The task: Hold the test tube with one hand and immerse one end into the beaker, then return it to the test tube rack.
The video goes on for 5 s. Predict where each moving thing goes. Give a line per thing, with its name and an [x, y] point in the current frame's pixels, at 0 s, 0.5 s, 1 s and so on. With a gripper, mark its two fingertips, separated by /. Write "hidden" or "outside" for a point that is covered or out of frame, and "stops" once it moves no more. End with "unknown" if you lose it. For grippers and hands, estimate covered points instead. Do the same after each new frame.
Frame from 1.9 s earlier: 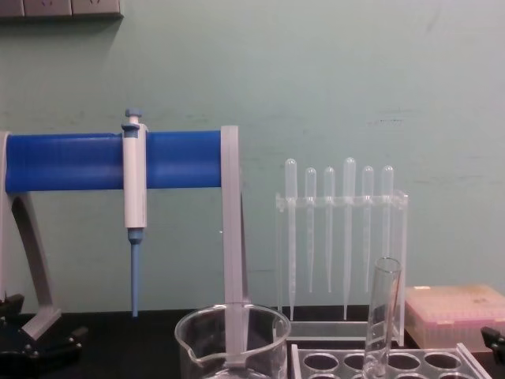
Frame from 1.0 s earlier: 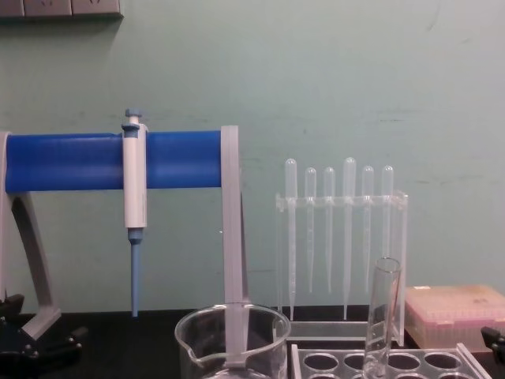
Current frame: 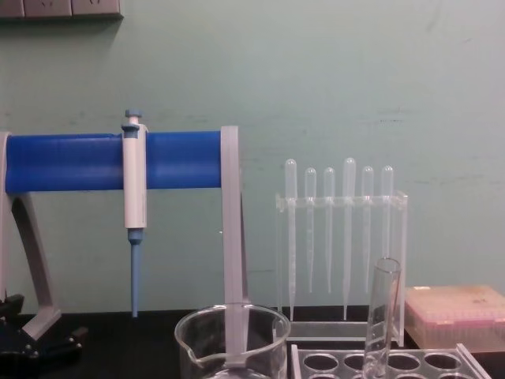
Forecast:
glass test tube: [376, 354] [376, 354] [376, 354] [376, 354] [376, 354] [376, 354] [383, 351] [384, 350] [379, 320] [377, 285] [374, 254]
robot's right gripper: outside [503, 372]/outside [400, 364]/[434, 304] [351, 325]/[392, 281] [336, 314]/[378, 272] [339, 310]/[374, 275] [351, 299]/[366, 284] [355, 297]/[365, 287] [345, 269]/[354, 260] [343, 229]/[351, 222] [340, 190]/[347, 184]

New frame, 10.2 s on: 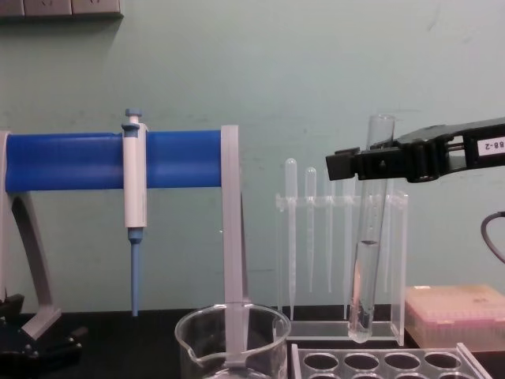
glass test tube: [370, 229] [370, 229] [370, 229] [370, 229] [351, 202] [282, 174] [255, 215] [240, 274] [238, 320] [245, 334] [250, 343]
robot's right gripper: [335, 170]/[342, 165] [335, 170]/[342, 165] [335, 170]/[342, 165] [335, 170]/[342, 165] [322, 146]/[328, 141] [245, 107]/[252, 103] [200, 153]/[209, 148] [199, 218]/[208, 211] [200, 269]/[209, 260] [205, 285]/[213, 276] [214, 297]/[222, 287]

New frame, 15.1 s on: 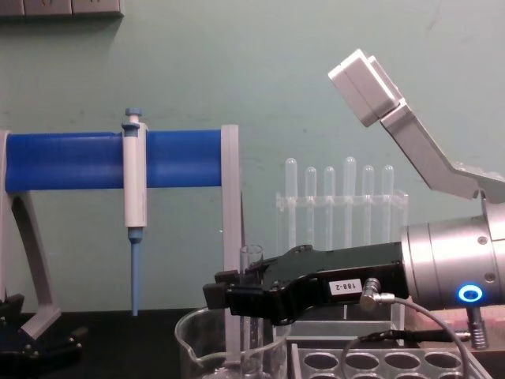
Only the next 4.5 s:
glass test tube: [252, 345] [243, 313] [243, 249] [280, 207] [346, 220] [379, 248] [376, 276] [373, 294] [371, 306] [369, 318]
robot's right gripper: [213, 297]/[221, 287] [200, 263]/[209, 253] [199, 191]/[208, 183] [237, 106]/[245, 102] [316, 133]/[323, 129] [346, 189]/[353, 184] [342, 217]/[348, 211] [333, 250]/[340, 243] [330, 274]/[337, 267] [331, 275]/[337, 267]

